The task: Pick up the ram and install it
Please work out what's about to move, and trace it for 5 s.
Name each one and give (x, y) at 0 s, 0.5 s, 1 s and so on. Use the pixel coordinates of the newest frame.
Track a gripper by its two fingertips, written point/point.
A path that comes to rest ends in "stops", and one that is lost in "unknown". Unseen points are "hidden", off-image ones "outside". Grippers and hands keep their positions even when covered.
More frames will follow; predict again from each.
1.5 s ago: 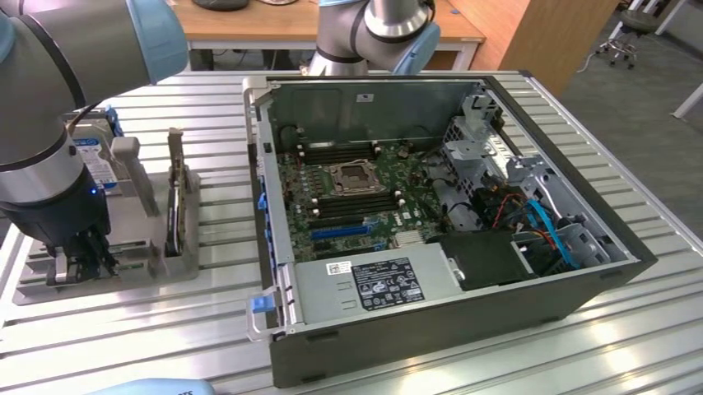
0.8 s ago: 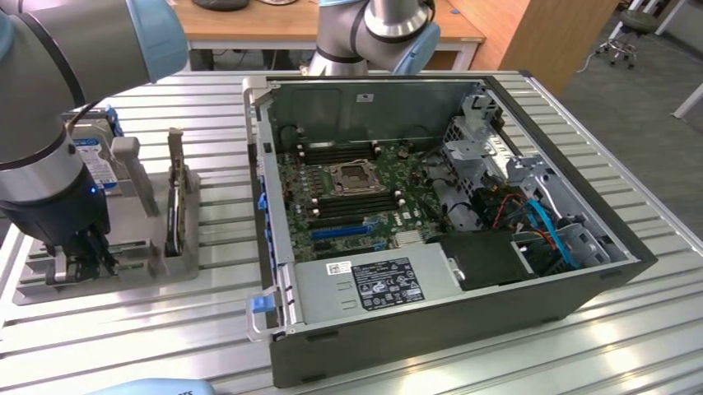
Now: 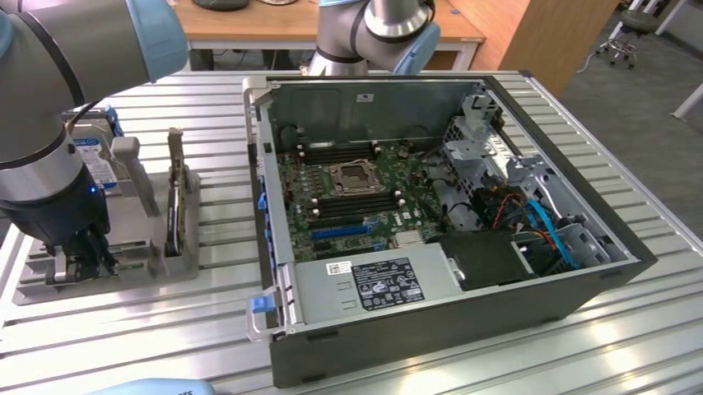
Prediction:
green RAM stick: (88, 275) (88, 275) (88, 275) (88, 274) (87, 273) (86, 272) (84, 271) (82, 269) (79, 267) (75, 262) (70, 258)
gripper: (105, 269)/(104, 275) (105, 269)/(104, 275) (105, 271)/(104, 272) (105, 271)/(104, 272) (104, 271)/(104, 272) (104, 270)/(103, 271) (102, 268)/(102, 269) (101, 266)/(101, 267) (99, 262)/(98, 264) (96, 259)/(96, 260) (93, 254)/(93, 256)

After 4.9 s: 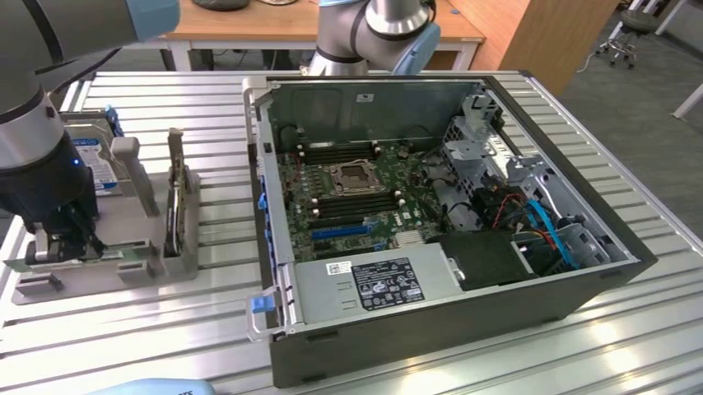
green RAM stick: (71, 259) (67, 254) (62, 249) (58, 244) (54, 240) (50, 235) (46, 230) (41, 224) (37, 219) (33, 214) (27, 207)
gripper: (94, 255)/(93, 257) (90, 250)/(90, 252) (87, 245)/(86, 246) (83, 240)/(83, 242) (80, 235)/(79, 236) (76, 229)/(75, 231) (71, 223)/(71, 224) (66, 215)/(66, 217) (63, 211)/(63, 212) (60, 206)/(59, 207) (55, 199)/(55, 201)

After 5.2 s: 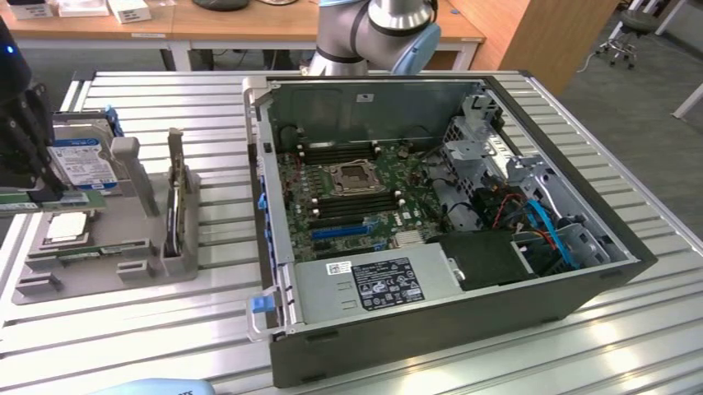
green RAM stick: (25, 204) (19, 196) (13, 187) (7, 179) (3, 169) (1, 166) (1, 166) (16, 164) (31, 163) (46, 162) (63, 160)
gripper: (53, 197)/(53, 198) (48, 189)/(47, 190) (42, 179)/(41, 181) (34, 168)/(33, 169) (28, 159)/(27, 160) (25, 154)/(24, 156) (25, 154)/(24, 155) (32, 154)/(31, 155) (47, 153)/(46, 154) (67, 152)/(66, 153) (87, 151)/(87, 152)

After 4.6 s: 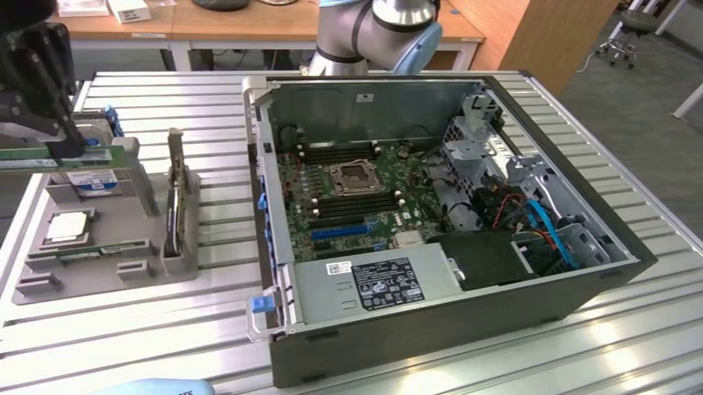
green RAM stick: (49, 161) (66, 160) (83, 158) (105, 157) (127, 155) (152, 153) (176, 151) (199, 150) (221, 149) (244, 147) (267, 146)
gripper: (71, 151)/(70, 153) (91, 150)/(91, 152) (112, 149)/(111, 150) (133, 148)/(132, 149) (155, 146)/(155, 148) (178, 145)/(178, 146) (201, 144)/(201, 145) (224, 142)/(224, 144) (247, 141)/(247, 142) (268, 140)/(268, 141) (289, 138)/(289, 140)

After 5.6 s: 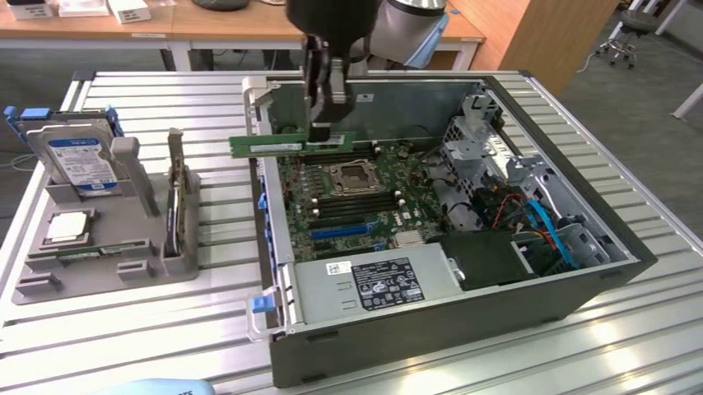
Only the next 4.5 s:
green RAM stick: (291, 144) (309, 143) (327, 142) (345, 142) (360, 140) (375, 140) (387, 139) (395, 138) stops
gripper: (314, 137)/(314, 138) (332, 136)/(332, 137) (349, 135)/(350, 136) (367, 134)/(367, 135) (382, 133)/(382, 134) (396, 132)/(396, 133) (407, 131)/(408, 132) (416, 131)/(417, 132) stops

